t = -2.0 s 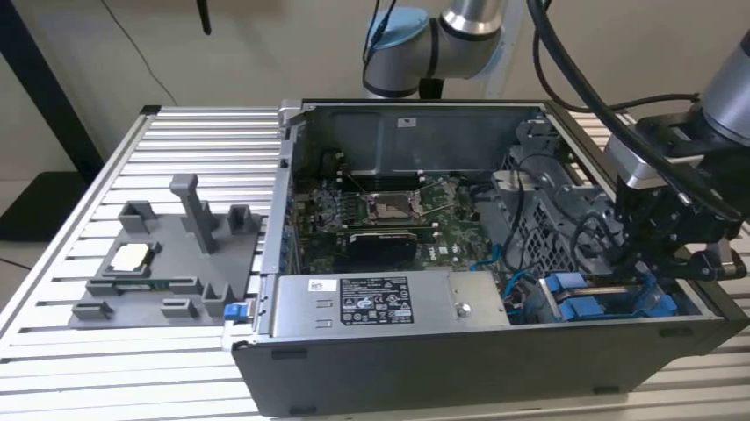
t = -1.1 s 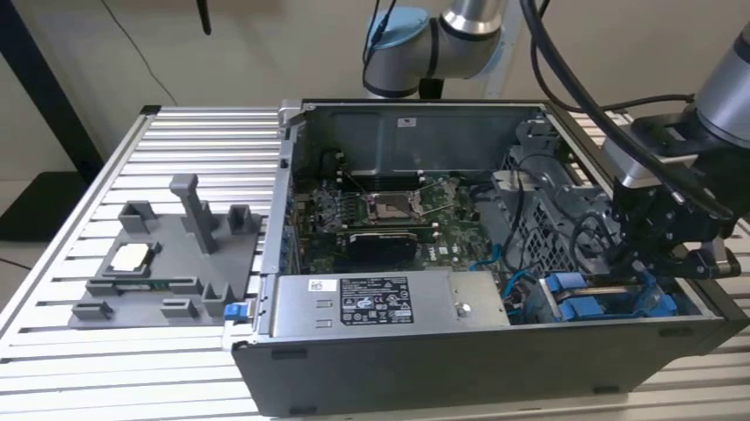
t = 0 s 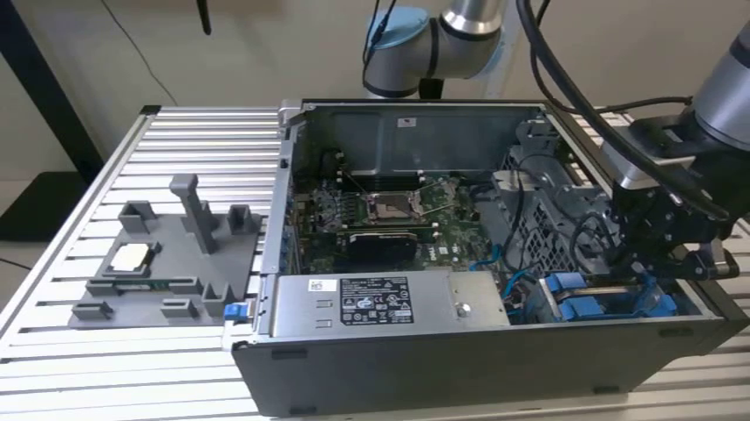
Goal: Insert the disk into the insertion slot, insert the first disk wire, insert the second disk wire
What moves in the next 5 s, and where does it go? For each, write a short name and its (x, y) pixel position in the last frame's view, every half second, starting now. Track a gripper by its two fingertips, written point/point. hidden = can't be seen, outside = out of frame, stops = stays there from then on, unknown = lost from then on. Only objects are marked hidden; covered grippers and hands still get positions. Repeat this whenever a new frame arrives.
gripper: (618, 265)/(623, 272) (615, 267)/(620, 274) (613, 266)/(620, 276) (618, 258)/(628, 272) (624, 253)/(633, 267) (628, 248)/(639, 262) (633, 246)/(644, 259) (634, 245)/(644, 259) (637, 245)/(648, 259) (643, 244)/(654, 257) (644, 240)/(654, 254)

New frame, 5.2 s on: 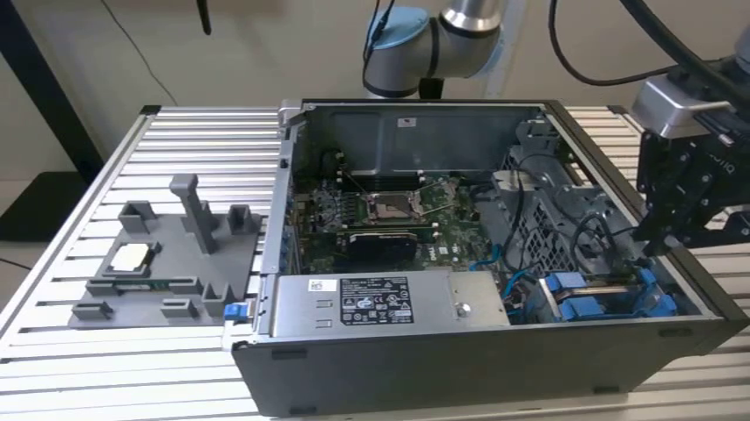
gripper: (642, 238)/(653, 251) (644, 236)/(655, 249) (647, 235)/(658, 248) (653, 234)/(663, 248) (649, 236)/(660, 249) (644, 237)/(653, 250) (650, 236)/(659, 250) (653, 236)/(662, 250) (655, 240)/(659, 246) stops

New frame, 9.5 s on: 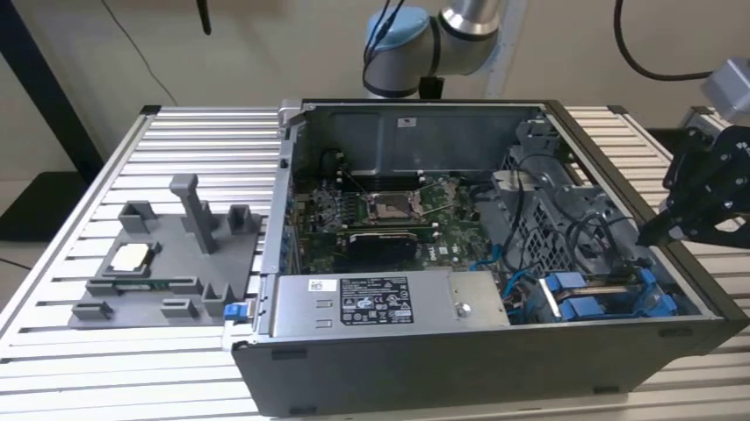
black disk cable: (606, 226) (598, 224) (590, 223) (582, 222) (573, 220) (573, 221) (576, 222) (579, 222) stops
gripper: (650, 234)/(652, 240) (641, 231)/(643, 236) (630, 229)/(632, 234) (614, 229)/(616, 234) (595, 230)/(597, 235) (593, 232)/(595, 238) (601, 235)/(603, 241) (605, 237)/(608, 242) (609, 242)/(612, 248) (613, 246)/(616, 251) (614, 248)/(617, 253)

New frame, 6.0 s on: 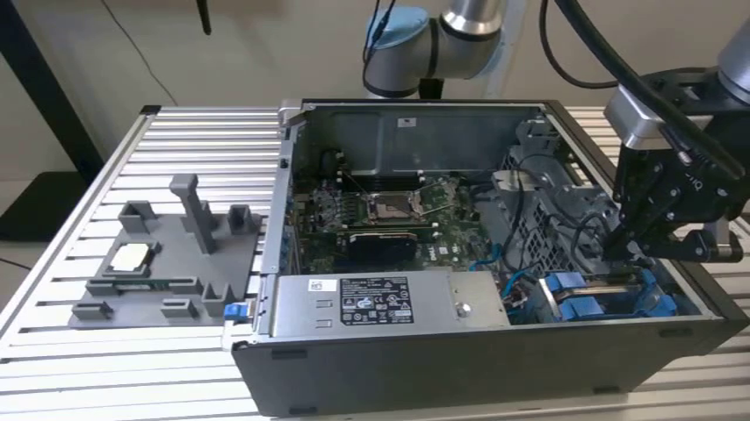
gripper: (614, 248)/(617, 254) (614, 249)/(617, 255) (614, 252)/(617, 257) (612, 255)/(615, 260) (610, 258)/(613, 263) (609, 260)/(612, 265) (608, 261)/(611, 267) (608, 263)/(611, 268) stops

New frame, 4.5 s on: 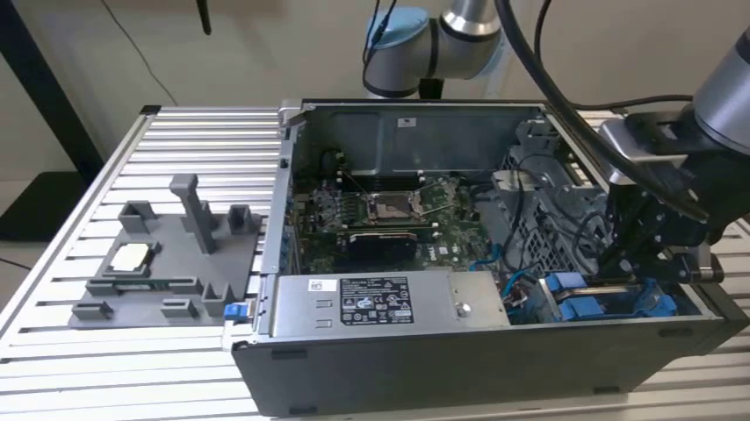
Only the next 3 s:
gripper: (609, 264)/(611, 270) (607, 267)/(610, 273) (605, 268)/(609, 276) (610, 258)/(616, 269) (619, 247)/(626, 258) (624, 241)/(631, 252) (625, 240)/(631, 252)

